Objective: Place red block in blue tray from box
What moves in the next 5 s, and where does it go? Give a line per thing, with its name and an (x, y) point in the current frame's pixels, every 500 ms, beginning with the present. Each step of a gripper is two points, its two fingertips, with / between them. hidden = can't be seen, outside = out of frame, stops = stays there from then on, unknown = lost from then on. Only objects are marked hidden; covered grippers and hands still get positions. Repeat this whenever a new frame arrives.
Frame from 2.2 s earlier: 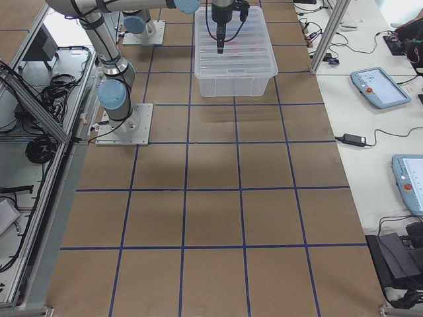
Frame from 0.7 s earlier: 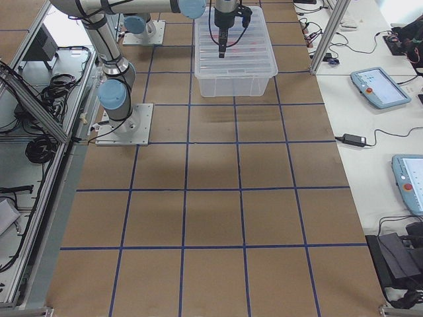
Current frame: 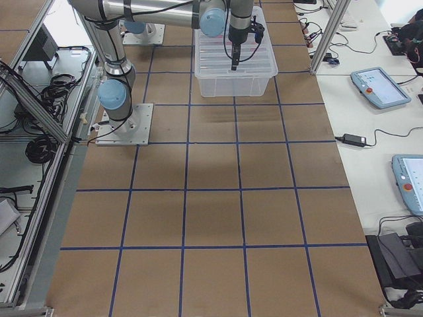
clear plastic box lid: (234, 40) (234, 40) (234, 40) (234, 41) (235, 44) (235, 50) (235, 56) (235, 60) (235, 64) (235, 67) (235, 67)
right gripper: (234, 70)/(234, 67) (237, 77)/(237, 73) (241, 84)/(241, 80) (243, 89)/(243, 85) (244, 94)/(244, 89) (247, 101)/(247, 96) (249, 109)/(249, 103) (250, 114)/(250, 109) (251, 120)/(251, 115) (251, 123)/(252, 118) (252, 124)/(252, 119)
left gripper: outside outside outside outside outside outside outside outside outside (232, 11)/(232, 8) (232, 20)/(232, 17)

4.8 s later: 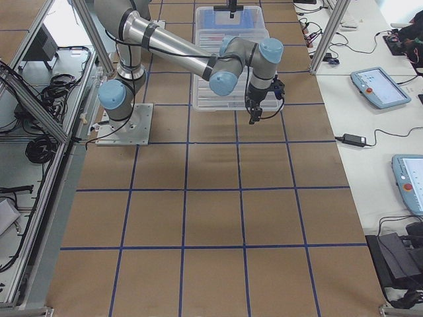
right gripper: (252, 124)/(252, 119) (252, 123)/(252, 118) (251, 122)/(251, 117) (246, 113)/(247, 108) (241, 104)/(242, 100) (240, 103)/(240, 98) (239, 103)/(239, 98) (239, 103)/(239, 99) (240, 104)/(240, 100) (240, 105)/(241, 100) (242, 113)/(243, 108)
left gripper: (232, 18)/(232, 15) (233, 23)/(233, 20) (235, 28)/(233, 25) (235, 31)/(233, 28) (235, 34)/(233, 31) (235, 34)/(233, 32) (235, 34)/(233, 32) (234, 33)/(233, 31) (234, 28)/(233, 26) (233, 24)/(232, 22) (231, 18)/(231, 16)

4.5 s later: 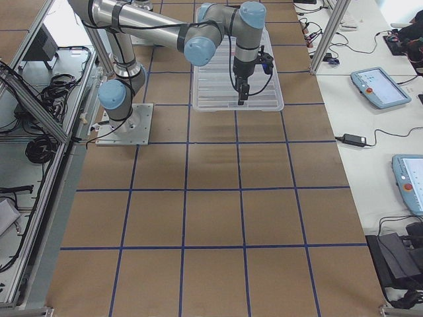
clear plastic box lid: (235, 68) (235, 68) (235, 68) (235, 68) (235, 68) (236, 64) (236, 60) (236, 53) (235, 45) (234, 41) (234, 40)
right gripper: (241, 105)/(241, 100) (242, 114)/(243, 109) (243, 122)/(244, 117) (244, 129)/(245, 124) (241, 130)/(242, 125) (241, 125)/(241, 119) (242, 118)/(242, 113) (242, 110)/(242, 105) (241, 98)/(241, 94) (239, 93)/(240, 88) (240, 88)/(240, 84)
left gripper: (233, 24)/(232, 22) (231, 17)/(231, 15) (229, 11)/(229, 9) (228, 6)/(228, 4) (229, 6)/(229, 3) outside outside outside outside outside outside

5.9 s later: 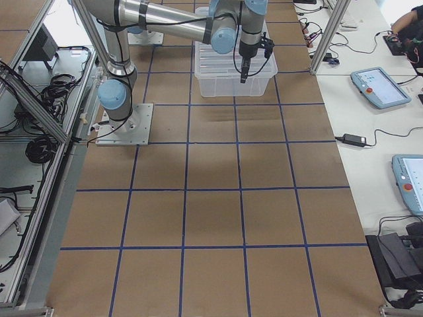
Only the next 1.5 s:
right gripper: (243, 83)/(243, 79) (223, 60)/(223, 56) (219, 57)/(220, 54) (218, 57)/(218, 54)

